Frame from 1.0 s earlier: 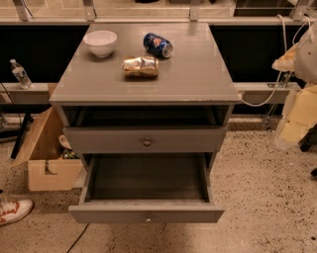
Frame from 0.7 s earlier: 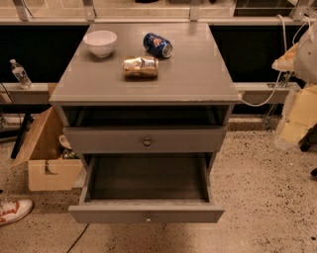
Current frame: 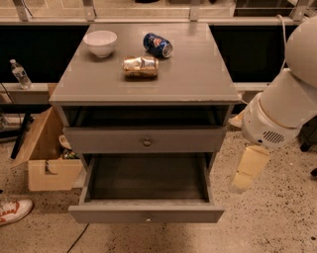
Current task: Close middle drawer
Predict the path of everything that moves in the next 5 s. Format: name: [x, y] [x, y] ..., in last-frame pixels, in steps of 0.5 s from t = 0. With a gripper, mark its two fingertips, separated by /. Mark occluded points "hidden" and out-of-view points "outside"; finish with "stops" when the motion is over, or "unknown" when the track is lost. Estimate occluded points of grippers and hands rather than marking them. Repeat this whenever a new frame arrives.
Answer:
robot gripper: [237, 190]/[230, 121] [231, 200]/[228, 133] [223, 208]/[223, 152] [215, 215]/[216, 175] [207, 223]/[210, 199] [204, 224]/[205, 207] [202, 224]/[201, 215] [198, 226]/[196, 222] [194, 230]/[192, 225] [188, 225]/[186, 221] [184, 218]/[182, 214]

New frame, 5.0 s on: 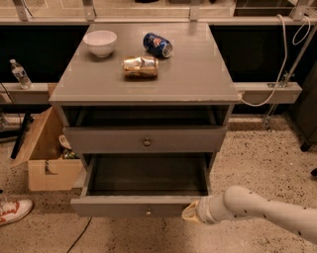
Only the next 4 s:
gray wooden drawer with knob: [148, 184] [148, 183] [148, 179] [148, 175] [148, 171] [148, 167] [149, 164] [148, 162] [148, 161]
robot gripper: [184, 218]/[182, 214] [183, 215]/[182, 212] [180, 208]/[179, 205] [175, 200]/[174, 197] [173, 193]/[172, 190] [172, 187]/[171, 183] [171, 180]/[170, 177] [176, 180]/[175, 176] [181, 179]/[180, 176]

